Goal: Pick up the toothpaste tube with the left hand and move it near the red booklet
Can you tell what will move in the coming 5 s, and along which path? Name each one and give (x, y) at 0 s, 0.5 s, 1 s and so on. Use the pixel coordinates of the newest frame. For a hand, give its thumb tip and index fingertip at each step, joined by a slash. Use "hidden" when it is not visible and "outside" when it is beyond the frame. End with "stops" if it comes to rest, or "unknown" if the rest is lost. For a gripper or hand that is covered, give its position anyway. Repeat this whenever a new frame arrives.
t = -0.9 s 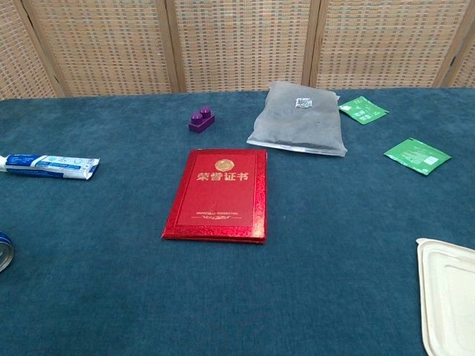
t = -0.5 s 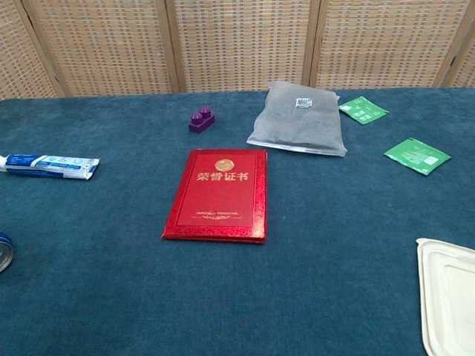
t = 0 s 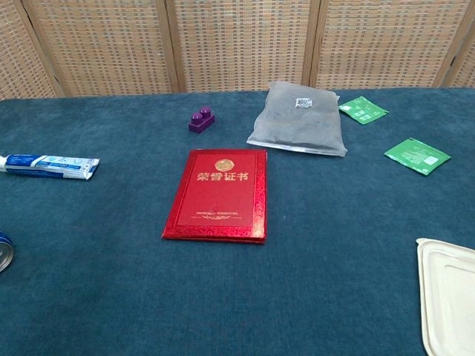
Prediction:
blue and white toothpaste tube: (46, 166) (46, 166) (48, 163) (57, 149) (80, 143) (122, 160) (173, 198) (177, 230) (195, 240) (207, 250) (199, 263)
left five-fingered robot hand: outside (13, 168)/(36, 133) (38, 174)/(52, 150) (47, 156)/(53, 138) (70, 148)/(73, 130) (108, 164)/(114, 144) (157, 202)/(162, 180) (163, 236)/(166, 213) (180, 245)/(184, 223) (189, 256)/(201, 220) (155, 260)/(188, 162)

